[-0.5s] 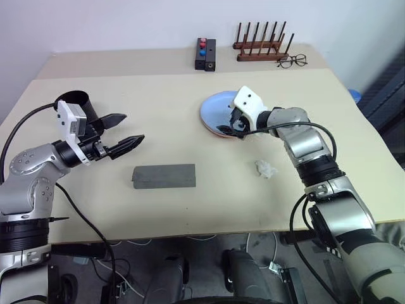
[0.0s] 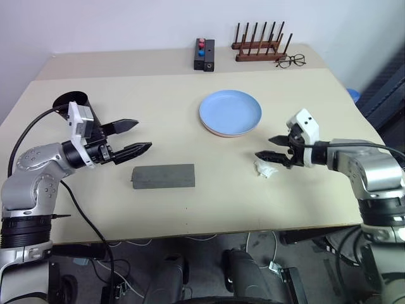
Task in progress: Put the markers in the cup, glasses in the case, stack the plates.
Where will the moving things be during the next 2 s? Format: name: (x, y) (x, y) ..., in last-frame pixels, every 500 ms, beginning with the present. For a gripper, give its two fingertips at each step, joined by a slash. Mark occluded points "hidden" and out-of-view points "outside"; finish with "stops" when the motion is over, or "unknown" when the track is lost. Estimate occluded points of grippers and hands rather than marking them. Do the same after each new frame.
crumpled white tissue: (266, 168) (265, 165) (260, 154) (249, 140) (239, 127)
left gripper: (139, 122)/(152, 143) (144, 121)/(156, 144) (143, 124)/(156, 146) (141, 127)/(157, 149) (140, 130)/(158, 151)
right gripper: (255, 154)/(268, 139) (260, 172)/(269, 160) (261, 152)/(267, 144) (260, 123)/(272, 109) (259, 94)/(277, 73)

